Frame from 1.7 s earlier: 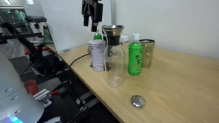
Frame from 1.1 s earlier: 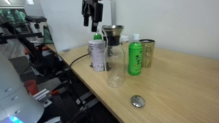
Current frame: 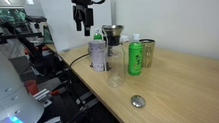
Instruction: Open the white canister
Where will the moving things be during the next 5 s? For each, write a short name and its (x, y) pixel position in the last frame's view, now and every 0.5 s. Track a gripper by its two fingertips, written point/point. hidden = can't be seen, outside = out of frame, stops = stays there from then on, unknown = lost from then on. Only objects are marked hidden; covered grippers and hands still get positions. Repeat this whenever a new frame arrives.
gripper: (88, 36)/(80, 32) (92, 39)/(82, 38) (90, 42)/(82, 41) (88, 46)/(82, 45) (91, 46)/(86, 43) (91, 45)/(87, 43) (92, 46)/(88, 43) (91, 46)/(89, 44) (90, 46)/(88, 44) (88, 46)/(87, 46) (88, 46)/(87, 45)

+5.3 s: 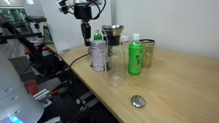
gripper: (88, 46)/(88, 45) (89, 46)/(88, 45) (90, 44)/(89, 43) (90, 43)/(89, 42) (91, 40)/(90, 40) (91, 38)/(90, 37) (93, 36)/(92, 36) (94, 34)/(93, 34) (95, 34)/(93, 33) (96, 32)/(94, 32) (97, 31)/(95, 31)

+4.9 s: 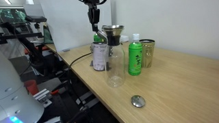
gripper: (96, 31)/(95, 31) (97, 30)/(96, 30) (98, 29)/(97, 29) (99, 29)/(97, 29) (100, 28)/(98, 28) (100, 27)/(100, 27) (101, 27)/(101, 27) (103, 25)/(103, 25) (106, 26)/(106, 26) stops

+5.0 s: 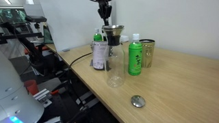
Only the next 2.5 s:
gripper: (107, 26)/(107, 26) (109, 24)/(109, 24) (109, 22)/(109, 22) (110, 16)/(109, 16) (109, 11)/(105, 11) (109, 11)/(105, 12)

